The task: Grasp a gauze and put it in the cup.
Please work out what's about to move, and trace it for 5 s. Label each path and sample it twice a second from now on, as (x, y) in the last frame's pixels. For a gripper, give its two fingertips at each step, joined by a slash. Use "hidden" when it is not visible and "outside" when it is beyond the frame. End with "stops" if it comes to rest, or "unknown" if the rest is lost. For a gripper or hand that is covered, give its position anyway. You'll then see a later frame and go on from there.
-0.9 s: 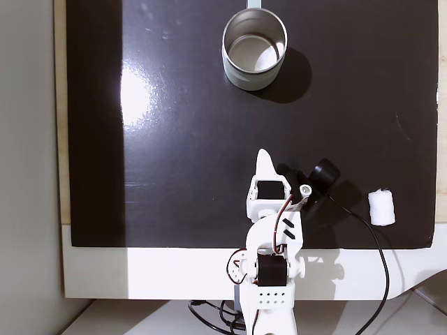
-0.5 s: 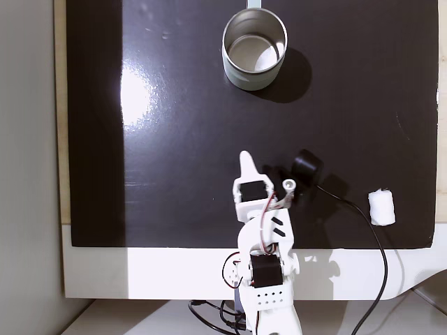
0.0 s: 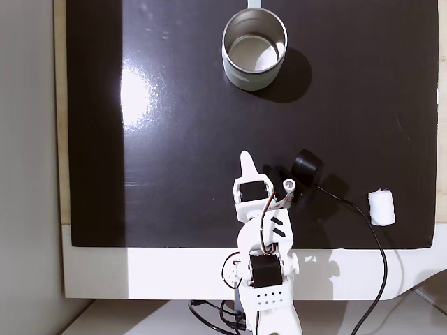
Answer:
gripper: (247, 152)/(247, 152) (247, 152)/(247, 152) (273, 138)/(273, 138) (338, 141)/(338, 141) (387, 171)/(387, 171) (415, 207)/(415, 207) (415, 214)/(443, 213) (390, 205)/(439, 194) (360, 205)/(402, 189) (356, 213)/(397, 195) (357, 216)/(395, 200)

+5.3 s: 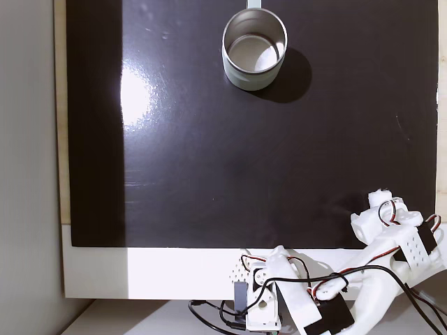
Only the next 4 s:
white gauze roll: (381, 207) (377, 208) (372, 210) (368, 211) (347, 148) (303, 93) (258, 52) (230, 43) (230, 43)
gripper: (355, 216)/(390, 202) (356, 218)/(365, 214) (355, 220)/(360, 218) (365, 215)/(371, 212) (346, 151)/(352, 147) (297, 96)/(301, 91) (270, 52)/(273, 46) (240, 42)/(243, 36) (247, 44)/(254, 26)

